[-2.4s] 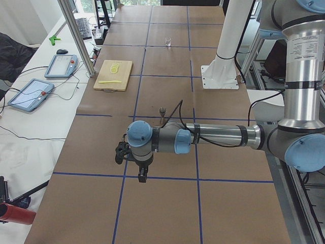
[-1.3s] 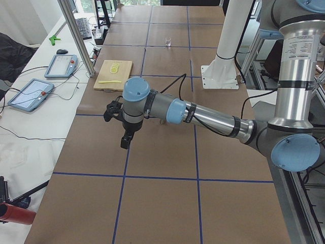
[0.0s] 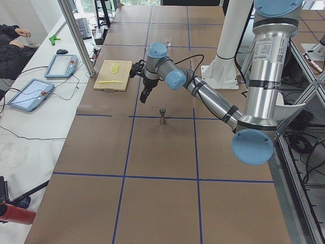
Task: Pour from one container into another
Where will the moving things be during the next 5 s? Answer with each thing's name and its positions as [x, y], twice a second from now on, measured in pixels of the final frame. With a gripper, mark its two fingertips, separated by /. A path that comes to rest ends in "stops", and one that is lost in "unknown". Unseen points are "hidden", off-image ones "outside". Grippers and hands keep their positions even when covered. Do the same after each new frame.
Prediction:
robot's left gripper: [143, 102]/[150, 92] [159, 100]/[163, 89] [171, 98]/[172, 87] [177, 104]/[177, 96] [184, 108]/[182, 100] [190, 108]/[186, 100] [188, 109]/[182, 100] [183, 111]/[177, 102] [179, 115]/[173, 106] [179, 121]/[173, 112] [177, 121]/[171, 112]
robot's right gripper: outside outside outside [165, 1]/outside [166, 2]/outside [166, 2]/outside [166, 7]/[166, 5] [165, 17]/[166, 14] [166, 21]/[167, 18] [166, 21]/[168, 18] [170, 21]/[171, 18]

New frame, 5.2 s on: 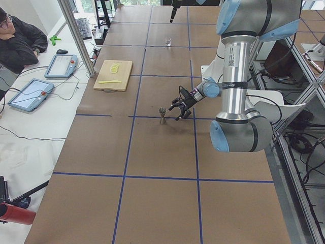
steel jigger: [162, 116] [162, 116] [162, 116] [162, 116] [162, 116] [162, 116] [160, 111] [156, 104] [154, 94] [154, 84] [154, 77]
robot's left gripper: [176, 120]/[169, 111] [169, 117]/[163, 108] [165, 119]/[160, 111] [164, 121]/[160, 114] [162, 120]/[159, 115] [161, 121]/[158, 116] [159, 120]/[158, 117] [153, 109]/[152, 107] [151, 101]/[150, 99] [150, 89]/[149, 87] [149, 77]/[149, 75]
robot's right gripper: [171, 22]/[172, 18] [172, 25]/[173, 21] [173, 27]/[174, 23] [173, 28]/[175, 24] [174, 28]/[175, 24] [174, 28]/[175, 24] [174, 28]/[175, 24] [174, 29]/[176, 24] [175, 32]/[176, 28] [177, 35]/[178, 30] [176, 35]/[177, 30]

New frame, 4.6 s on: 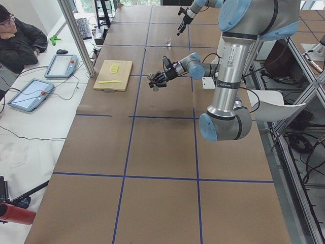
steel jigger: [153, 82] [154, 75] [155, 68] stops
robot's left gripper: [150, 87]/[149, 85] [150, 75]/[150, 73] [152, 71]/[153, 69] stops
robot's right gripper: [177, 35]/[178, 30] [176, 35]/[176, 30] [174, 35]/[175, 30] [173, 37]/[173, 32] [171, 40]/[172, 34] [171, 43]/[171, 37] [170, 43]/[171, 37] [169, 43]/[170, 36] [167, 45]/[168, 38] stops

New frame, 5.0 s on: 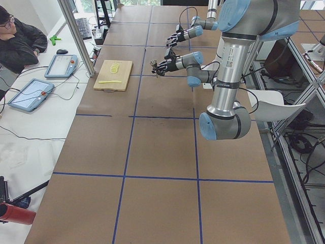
steel jigger: [155, 69] [156, 69] [157, 70] [160, 71] [166, 70] [170, 65] [173, 61] [171, 59] [168, 58] [166, 57] [166, 56]
small clear glass: [168, 42] [167, 41] [166, 40] [164, 39] [161, 37] [158, 34] [155, 30] [155, 31] [156, 32] stops
robot's left gripper: [152, 72]/[153, 70] [152, 72]/[153, 70] [153, 72]/[153, 70] [157, 74]/[158, 73] [164, 73]/[166, 71] [168, 70]/[169, 69] [171, 64]/[173, 62] [169, 60]/[171, 59] [164, 58]/[166, 56] stops
robot's right gripper: [166, 45]/[167, 39] [165, 44]/[166, 41] [165, 43]/[165, 40] [162, 41]/[162, 38] [158, 40]/[157, 35] [154, 36]/[153, 31] [153, 33]/[151, 28] [154, 32]/[152, 27] [155, 34]/[152, 29] stops

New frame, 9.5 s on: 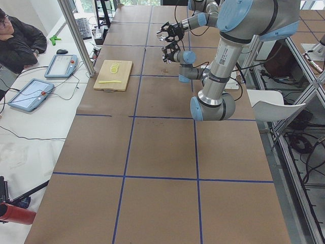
small clear glass: [161, 37] [161, 36] [161, 36] [161, 36] [160, 35] [160, 35] [160, 35] [160, 34] [160, 33] [160, 30] [160, 28]
robot's right gripper: [158, 39]/[156, 32] [158, 38]/[155, 31] [158, 38]/[155, 31] [158, 37]/[155, 31] [157, 37]/[154, 30] [156, 36]/[154, 30] [156, 36]/[154, 30] [156, 35]/[154, 29] [156, 35]/[154, 29] [156, 34]/[154, 26] [156, 30]/[154, 23]

